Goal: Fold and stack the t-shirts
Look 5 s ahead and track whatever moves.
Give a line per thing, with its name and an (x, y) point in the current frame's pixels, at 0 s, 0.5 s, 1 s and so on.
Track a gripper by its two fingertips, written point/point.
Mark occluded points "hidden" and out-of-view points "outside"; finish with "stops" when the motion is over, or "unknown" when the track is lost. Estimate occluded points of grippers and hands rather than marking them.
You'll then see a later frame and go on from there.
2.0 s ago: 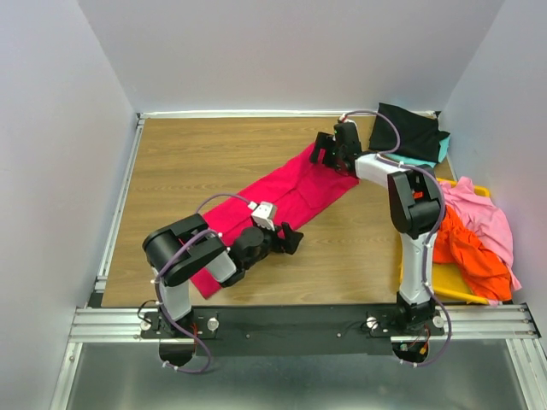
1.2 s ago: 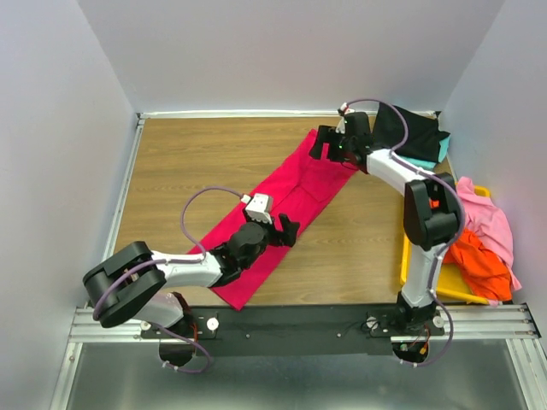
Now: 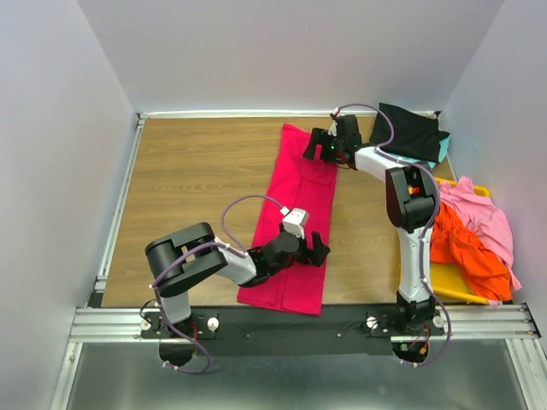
magenta t-shirt: (296, 222) (302, 211) (302, 211) (302, 211) (302, 211) (302, 211) (300, 215) stops
robot's left gripper: (308, 242)/(329, 249) (321, 234)/(342, 242) (302, 220)/(324, 228) (273, 241)/(296, 245) (261, 255)/(285, 258) (263, 269)/(286, 274) (260, 279)/(283, 283) (256, 282)/(279, 289) (255, 295)/(274, 301) (258, 296)/(272, 300) (265, 298)/(265, 298)
robot's right gripper: (305, 156)/(324, 159) (302, 145)/(322, 148) (304, 150)/(323, 153) (309, 204)/(332, 206) (317, 248)/(340, 250) (325, 273)/(347, 275) (328, 289)/(342, 290) (332, 297)/(336, 298) stops

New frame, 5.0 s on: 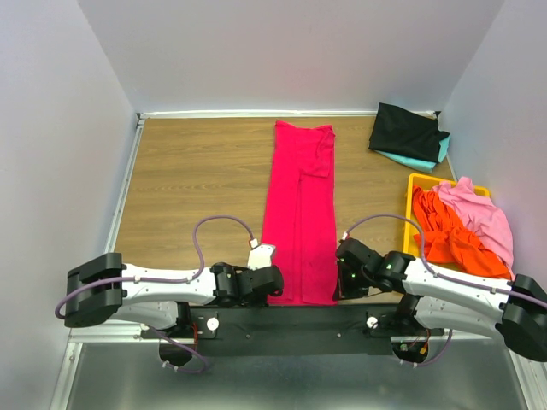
magenta t-shirt: (300, 215) (301, 211) (302, 201) (302, 191) (303, 185) stops
robot's left gripper: (265, 298)/(265, 298) (275, 290)/(275, 290) (282, 264)/(282, 264) (278, 235)/(278, 235) (283, 208)/(283, 208) (285, 193)/(285, 193) (282, 190)/(283, 190) (265, 174)/(290, 173) (286, 199)/(310, 202) (290, 214)/(312, 218) (288, 217)/(309, 220)
robot's right gripper: (335, 297)/(335, 297) (333, 282)/(333, 282) (330, 255)/(330, 255) (329, 224)/(329, 224) (334, 198)/(334, 198) (330, 188)/(330, 188) (332, 187)/(332, 187) (324, 170)/(341, 173) (304, 190)/(319, 191) (305, 191)/(320, 192) (313, 171)/(329, 172)

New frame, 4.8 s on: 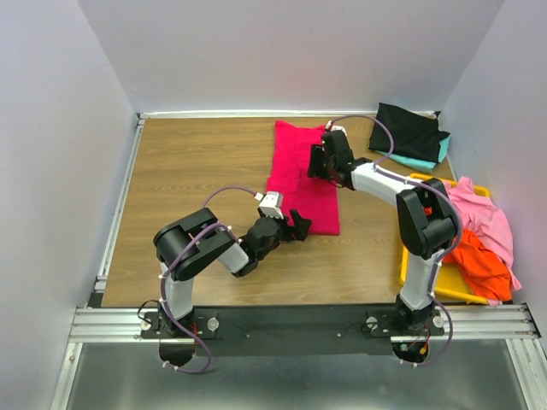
magenta t-shirt: (303, 181) (303, 181) (303, 181) (303, 181) (303, 181) (303, 181) (303, 183) (304, 188) (303, 194) (305, 200) (307, 202)
robot's left gripper: (289, 217)/(310, 220) (286, 207)/(308, 210) (263, 220)/(287, 220) (254, 224)/(279, 223) (253, 228)/(274, 227) (259, 228)/(270, 227) (274, 227)/(274, 227) (272, 234)/(272, 234) (273, 235)/(273, 235) (275, 235)/(275, 235) (281, 234)/(281, 234)
robot's right gripper: (309, 172)/(325, 173) (321, 184)/(338, 185) (336, 224)/(350, 227) (333, 230)/(346, 232) (336, 231)/(336, 231) (335, 231)/(335, 231) (336, 232)/(336, 232) (341, 232)/(341, 232) (348, 231)/(348, 231) (354, 221)/(354, 221) (358, 214)/(358, 214)

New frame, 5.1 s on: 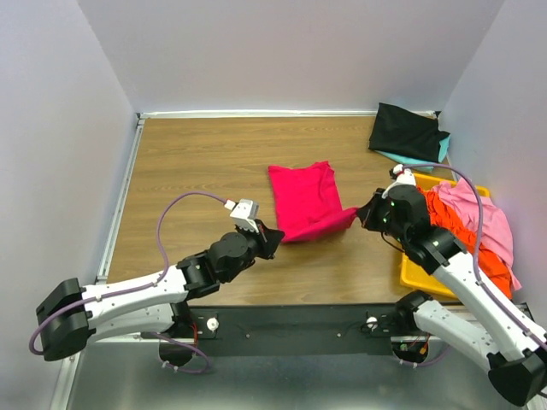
magenta t-shirt: (308, 202) (308, 200) (308, 198) (308, 187) (306, 177) stops
robot's left gripper: (283, 232)/(283, 232) (279, 212)/(279, 212) (276, 199)/(276, 199) (274, 171)/(274, 171) (246, 146)/(269, 142) (250, 162)/(271, 160) (261, 171)/(281, 170) (263, 174)/(280, 173) (270, 173)/(279, 172) (271, 173)/(278, 172) (267, 172)/(286, 173)
robot's right gripper: (359, 210)/(359, 210) (354, 190)/(354, 190) (345, 173)/(345, 173) (340, 151)/(340, 151) (325, 127)/(343, 130) (332, 145)/(350, 147) (336, 151)/(350, 153) (330, 159)/(344, 163) (325, 161)/(336, 164) (314, 164)/(321, 166) (316, 167)/(316, 167)

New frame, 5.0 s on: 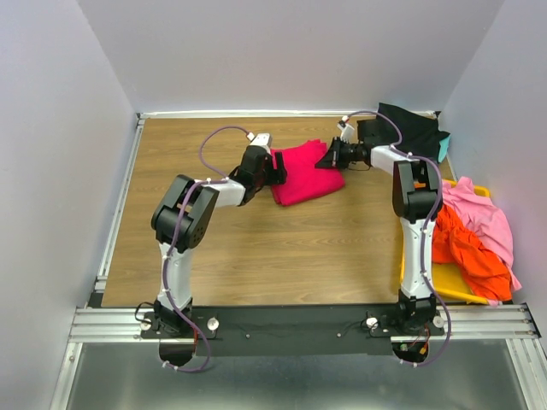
magenta t-shirt: (305, 173) (316, 157) (345, 135) (370, 126) (387, 122) (398, 121) (402, 120) (408, 112) (410, 120) (413, 127) (415, 130)
robot's left gripper: (267, 172)/(286, 173) (261, 164)/(282, 164) (258, 175)/(279, 176) (256, 184)/(277, 184) (256, 187)/(277, 187) (256, 188)/(276, 188) (256, 189)/(276, 189) (257, 189)/(277, 189) (257, 190)/(277, 190) (255, 192)/(275, 193) (247, 182)/(268, 183)
robot's right gripper: (316, 167)/(316, 167) (331, 150)/(331, 150) (358, 123)/(358, 123) (382, 112)/(382, 112) (400, 106)/(400, 106) (417, 107)/(417, 107) (419, 108)/(419, 108) (425, 90)/(425, 90) (428, 108)/(428, 108) (440, 112)/(461, 126) (415, 128)/(437, 142)

